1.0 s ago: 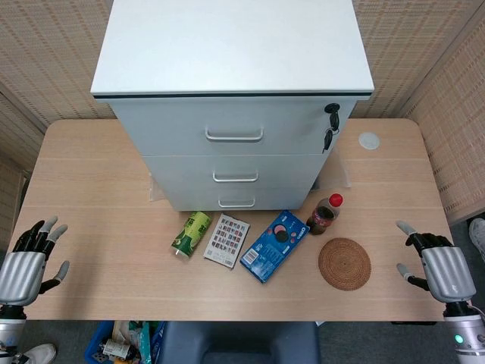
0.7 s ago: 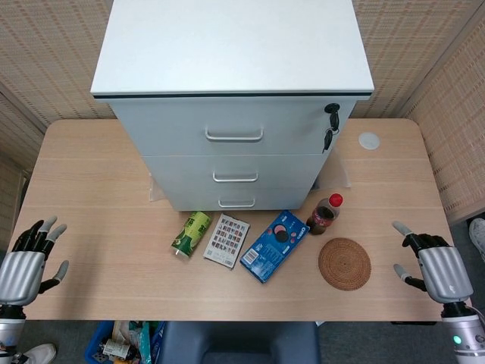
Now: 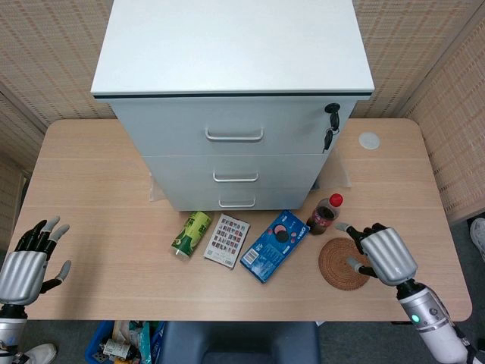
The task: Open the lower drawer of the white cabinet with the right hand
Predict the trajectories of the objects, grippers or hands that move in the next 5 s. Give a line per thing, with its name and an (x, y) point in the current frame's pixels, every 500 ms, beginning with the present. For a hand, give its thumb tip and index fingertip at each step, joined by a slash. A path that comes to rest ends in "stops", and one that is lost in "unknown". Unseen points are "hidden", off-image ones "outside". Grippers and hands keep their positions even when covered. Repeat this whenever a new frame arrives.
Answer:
white drawer with handle: (236, 199) (236, 199) (236, 199) (236, 199) (236, 200) (236, 203) (236, 211) (236, 218) stops
right robot hand: (349, 259)/(336, 225) (305, 239)/(286, 217) (271, 227)/(252, 202) (259, 222)/(239, 202) (258, 222)/(238, 204) (259, 228)/(239, 212) (259, 244)/(239, 228) (257, 257)/(238, 242) (259, 265)/(239, 249) (286, 265)/(261, 243) (387, 253)/(379, 220)

